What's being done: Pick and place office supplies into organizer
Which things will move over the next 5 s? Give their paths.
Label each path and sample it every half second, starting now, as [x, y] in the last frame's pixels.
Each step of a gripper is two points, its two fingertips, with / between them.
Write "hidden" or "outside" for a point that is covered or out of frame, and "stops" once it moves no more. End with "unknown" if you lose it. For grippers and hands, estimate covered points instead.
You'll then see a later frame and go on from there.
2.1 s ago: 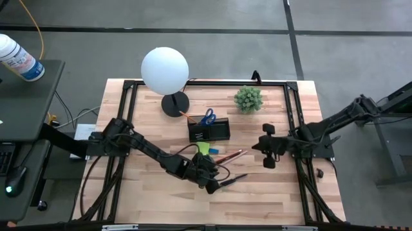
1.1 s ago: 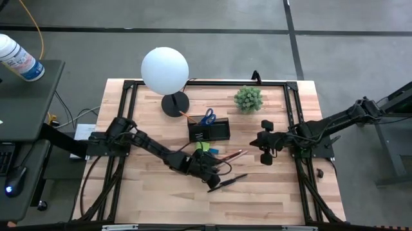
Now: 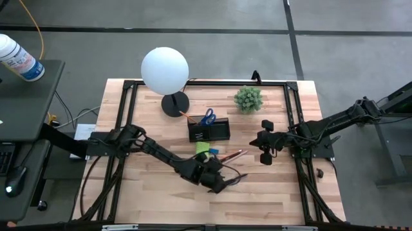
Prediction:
pink pencil: [234, 158] [234, 158] [234, 158] [234, 158] [234, 158] [234, 158] [232, 160] [230, 161] [226, 161] [220, 161] [215, 162]
robot's left gripper: [218, 169]/[220, 173] [216, 167]/[218, 171] [216, 166]/[218, 170] [216, 164]/[219, 168] [216, 166]/[218, 170] [215, 168]/[217, 171] [214, 172]/[214, 172] [212, 170]/[212, 170] [214, 167]/[214, 167] [212, 168]/[212, 168] [206, 159]/[206, 159]

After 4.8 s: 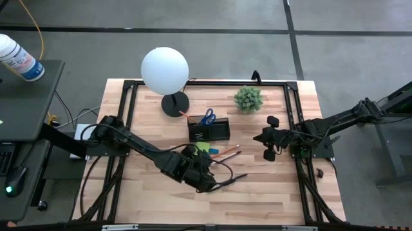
pink pencil: [217, 162] [212, 163] [209, 165] [208, 168] stops
robot's left gripper: [210, 164]/[210, 164] [202, 153]/[202, 153] [198, 149]/[198, 149] [196, 173]/[196, 173] [193, 182]/[197, 186] [191, 185]/[196, 189] [193, 183]/[196, 186] [196, 182]/[199, 185] [196, 183]/[199, 186] [196, 185]/[199, 188] [195, 188]/[198, 191]

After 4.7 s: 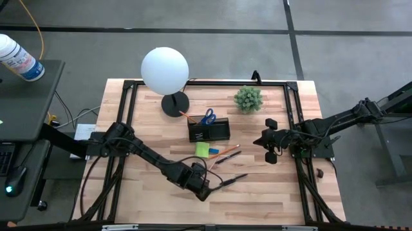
pink pencil: [210, 168] [210, 169] [210, 170] [210, 171] [213, 170] [221, 164] [227, 162] [229, 160] [234, 156] [238, 150] [238, 145]
robot's left gripper: [196, 186]/[198, 189] [195, 188]/[197, 191] [194, 187]/[197, 190] [196, 186]/[197, 186] [202, 182]/[202, 182] [206, 185]/[206, 185] [213, 184]/[213, 184] [217, 181]/[217, 181] [221, 177]/[221, 177] [228, 172]/[228, 172] [227, 176]/[228, 178]
robot's right gripper: [253, 143]/[253, 143] [253, 142]/[253, 142] [253, 141]/[253, 141] [253, 141]/[253, 141] [251, 146]/[251, 146] [247, 150]/[247, 149] [247, 151]/[246, 146] [243, 149]/[243, 145] [237, 149]/[236, 146] [231, 151]/[231, 150] [229, 145]/[229, 145]

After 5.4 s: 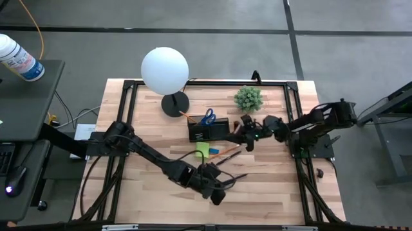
pink pencil: [232, 135] [208, 117] [197, 116] [194, 119] [193, 122] stops
robot's left gripper: [222, 184]/[225, 187] [198, 175]/[199, 177] [192, 180]/[193, 181] [184, 176]/[184, 177] [183, 175]/[184, 176] [183, 175]/[184, 176] [184, 172]/[184, 173] [186, 168]/[187, 169] [198, 167]/[199, 168] [206, 162]/[206, 163] [207, 156]/[208, 157]
robot's right gripper: [224, 138]/[224, 138] [204, 111]/[204, 111] [188, 108]/[188, 108] [186, 116]/[186, 116] [185, 120]/[185, 120] [186, 124]/[186, 119] [187, 118]/[187, 112] [210, 116]/[209, 110] [239, 131]/[239, 125] [250, 143]/[249, 137] [246, 144]/[246, 138]

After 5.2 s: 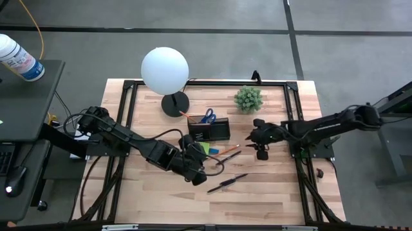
robot's right gripper: [245, 145]/[245, 140] [245, 149]/[244, 144] [244, 145]/[242, 140] [241, 147]/[239, 142] [239, 148]/[237, 143] [240, 147]/[238, 145] [240, 146]/[238, 144] [240, 148]/[238, 145] [240, 146]/[240, 146] [243, 144]/[243, 144] [242, 142]/[242, 142]

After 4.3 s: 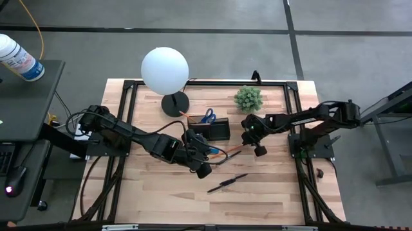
orange pencil: [229, 151] [228, 149] [223, 141] [216, 125] [219, 111] [223, 107] [227, 101] [230, 98] stops
robot's left gripper: [211, 151]/[211, 152] [204, 159]/[204, 160] [201, 159]/[202, 160] [199, 139]/[200, 140] [202, 128]/[203, 129] [217, 125]/[217, 126] [219, 106]/[225, 112] [224, 94]/[229, 100] [229, 93]/[233, 99] stops
robot's right gripper: [243, 144]/[243, 144] [243, 143]/[243, 143] [240, 139]/[239, 139] [233, 128]/[233, 128] [233, 120]/[233, 120] [234, 118]/[234, 118] [237, 115]/[237, 115] stops

